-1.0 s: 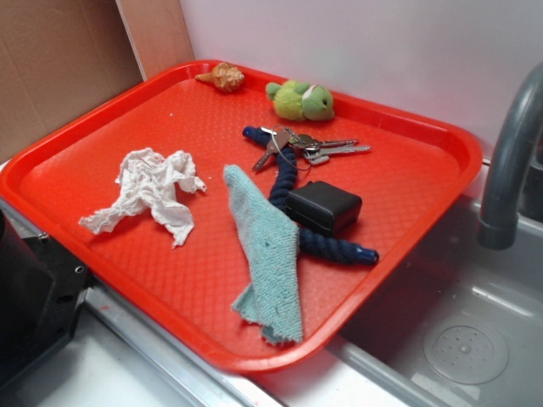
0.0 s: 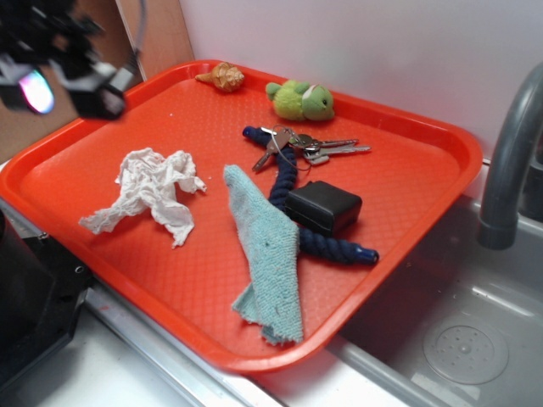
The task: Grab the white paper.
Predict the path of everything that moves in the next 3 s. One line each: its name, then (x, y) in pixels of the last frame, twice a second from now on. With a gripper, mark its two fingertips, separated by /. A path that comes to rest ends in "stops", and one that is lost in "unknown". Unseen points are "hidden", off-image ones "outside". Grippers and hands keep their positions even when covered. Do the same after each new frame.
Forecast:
crumpled white paper: (150, 192) (150, 192) (151, 192) (140, 186) (63, 159) (34, 90) (5, 21)
robot's right gripper: (55, 116)/(114, 121) (129, 168)/(190, 173) (142, 183)/(194, 193) (149, 195)/(175, 199) (76, 141)/(87, 145) (35, 44)/(47, 48) outside

